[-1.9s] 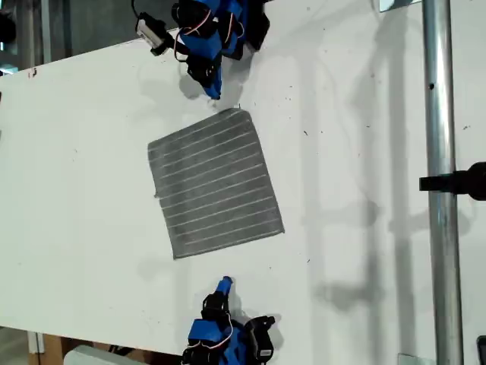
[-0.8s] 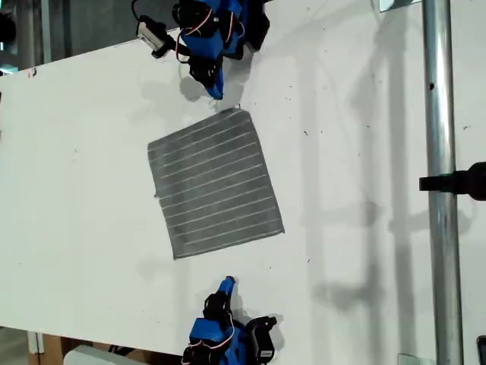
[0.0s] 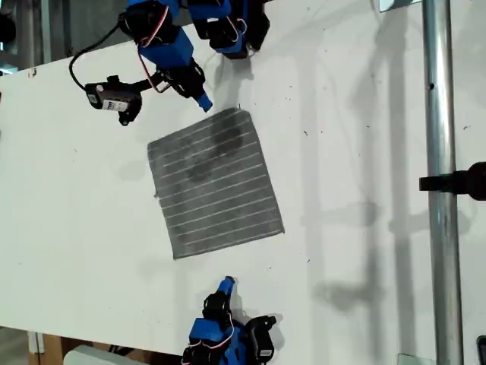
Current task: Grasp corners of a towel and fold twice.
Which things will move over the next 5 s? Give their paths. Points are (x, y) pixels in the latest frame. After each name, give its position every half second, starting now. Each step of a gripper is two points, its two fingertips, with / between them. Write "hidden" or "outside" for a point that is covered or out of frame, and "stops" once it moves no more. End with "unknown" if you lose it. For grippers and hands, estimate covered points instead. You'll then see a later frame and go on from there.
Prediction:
robot's left gripper: (230, 280)/(230, 279) (230, 280)/(230, 279) (230, 280)/(230, 279) (231, 280)/(231, 279) (231, 280)/(231, 279) (231, 280)/(231, 279) (231, 280)/(231, 279) (231, 280)/(231, 279) (230, 278)/(230, 278) (214, 266)/(214, 265) (229, 236)/(240, 228)
robot's right gripper: (208, 101)/(207, 100) (228, 101)/(206, 84) (223, 109)/(205, 90) (229, 109)/(215, 89) (230, 114)/(228, 110) (228, 109)/(218, 95) (226, 112)/(216, 97) (237, 117)/(231, 110) (237, 119)/(237, 119) stops

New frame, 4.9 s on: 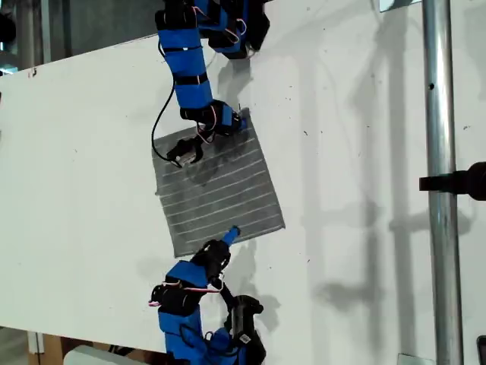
grey striped towel: (216, 183) (216, 183) (216, 183) (216, 183) (218, 183) (222, 184) (230, 190) (202, 189) stops
robot's left gripper: (227, 237)/(233, 232) (240, 231)/(260, 220) (252, 225)/(269, 211) (266, 227)/(279, 214) (262, 223)/(263, 222) (267, 230)/(269, 230) (268, 247)/(269, 247) (198, 237)/(198, 236) (186, 243)/(186, 242) (209, 238)/(209, 237) (212, 247)/(216, 236)
robot's right gripper: (237, 119)/(237, 118) (237, 119)/(237, 119) (237, 119)/(237, 119) (237, 119)/(237, 119) (237, 119)/(236, 119) (248, 124)/(248, 123) (253, 133)/(253, 133) (181, 139)/(181, 138) (170, 144)/(170, 144) (198, 134)/(198, 134) (191, 130)/(186, 116)

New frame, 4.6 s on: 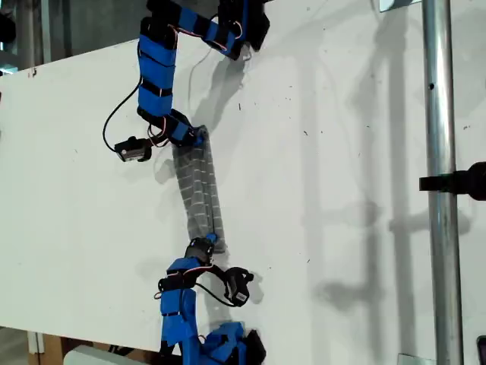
grey striped towel: (199, 190) (198, 189) (197, 189) (197, 189) (198, 190) (199, 193) (200, 197) (206, 183) (216, 158) (218, 163) (216, 174)
robot's left gripper: (212, 238)/(212, 237) (208, 250)/(213, 237) (204, 275)/(205, 271) (227, 274)/(228, 273) stops
robot's right gripper: (199, 134)/(199, 134) (187, 126)/(182, 111) (186, 91)/(189, 70) (210, 93)/(211, 92) (184, 98)/(184, 76) (184, 116)/(181, 94) (190, 142)/(189, 123) (201, 142)/(201, 142) (205, 97)/(205, 97) (215, 159)/(215, 158) (188, 180)/(189, 168)

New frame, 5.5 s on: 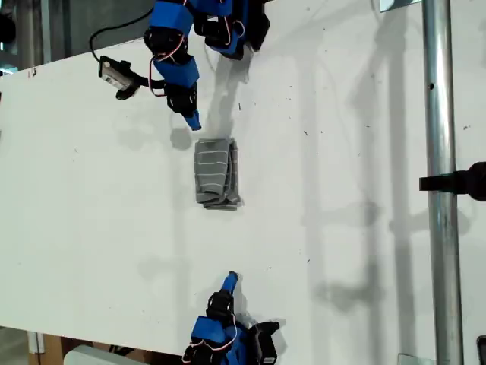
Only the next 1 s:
robot's right gripper: (193, 128)/(193, 128) (217, 96)/(218, 95) (226, 96)/(229, 89)

